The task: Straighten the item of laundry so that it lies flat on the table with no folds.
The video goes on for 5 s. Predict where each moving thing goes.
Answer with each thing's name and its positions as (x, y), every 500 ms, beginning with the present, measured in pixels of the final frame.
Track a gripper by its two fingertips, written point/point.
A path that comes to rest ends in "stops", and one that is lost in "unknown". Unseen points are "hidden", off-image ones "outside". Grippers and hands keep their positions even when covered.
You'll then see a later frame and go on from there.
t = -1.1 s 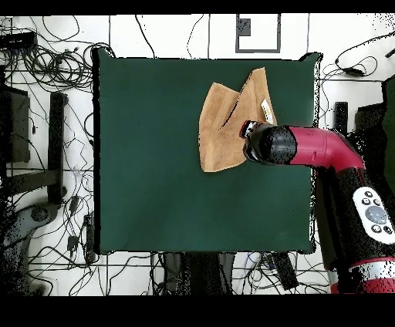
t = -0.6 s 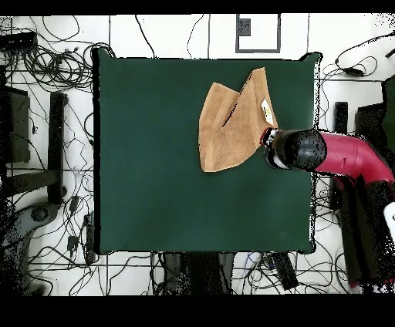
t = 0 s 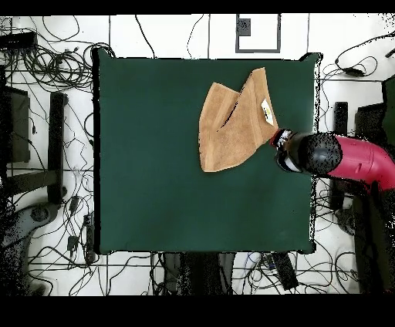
tan towel with white label: (235, 122) (235, 122) (235, 122) (235, 122) (235, 120) (236, 116) (236, 115) stops
gripper: (282, 138)/(294, 145) (279, 140)/(290, 146) (267, 143)/(278, 148) (259, 145)/(269, 150) (260, 141)/(270, 146) (260, 132)/(270, 137) (261, 127)/(271, 131) (261, 124)/(272, 128) stops

